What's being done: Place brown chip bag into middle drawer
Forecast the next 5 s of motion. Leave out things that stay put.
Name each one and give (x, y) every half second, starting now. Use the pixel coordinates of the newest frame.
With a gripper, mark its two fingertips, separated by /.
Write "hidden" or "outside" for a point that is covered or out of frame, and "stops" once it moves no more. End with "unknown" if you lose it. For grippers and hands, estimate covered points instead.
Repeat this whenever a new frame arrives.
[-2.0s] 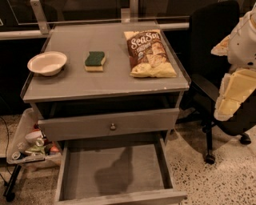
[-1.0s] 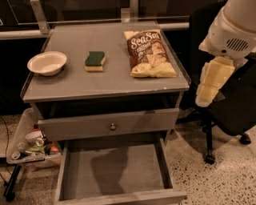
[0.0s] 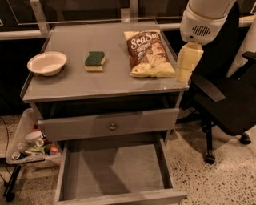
robot gripper with yellow fingers: (180, 85)/(184, 39) (166, 76)/(174, 36) (156, 64)/(167, 32) (150, 58)/(161, 30) (147, 56)/(158, 29) (144, 56)/(156, 31) (141, 56)/(153, 32) (141, 61)/(152, 37) (140, 65)/(152, 42) (140, 68)/(150, 51) (140, 67)/(145, 60)

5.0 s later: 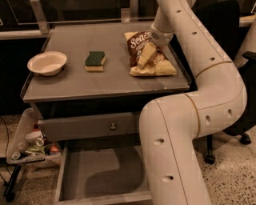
brown chip bag: (149, 55) (150, 55) (150, 54) (158, 46) (163, 43) (168, 42) (176, 41) (176, 44) (174, 63) (172, 90) (168, 105)
robot gripper with yellow fingers: (140, 67)/(145, 60) (140, 67)/(144, 61) (140, 66)/(144, 61) (150, 56)/(154, 51) (155, 52)/(159, 47) (160, 52)/(163, 47) (167, 52)/(170, 46) (166, 56)/(169, 50) (163, 74)/(167, 68) (160, 99)/(164, 93) (157, 113)/(160, 107)

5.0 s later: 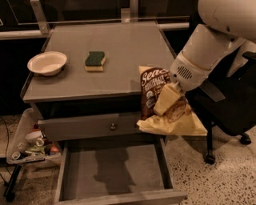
brown chip bag: (168, 105) (160, 130) (150, 145) (139, 154) (129, 163) (121, 168) (120, 169) (114, 172) (112, 171) (111, 170) (112, 169)
robot gripper with yellow fingers: (157, 113)/(160, 107) (150, 140)/(154, 134) (141, 154)/(144, 148) (131, 162)/(134, 157) (121, 170)/(124, 165) (113, 174)/(116, 169) (112, 175)/(116, 170) (108, 177)/(111, 172) (106, 176)/(110, 171) (105, 174)/(109, 169) (106, 172)/(110, 167)

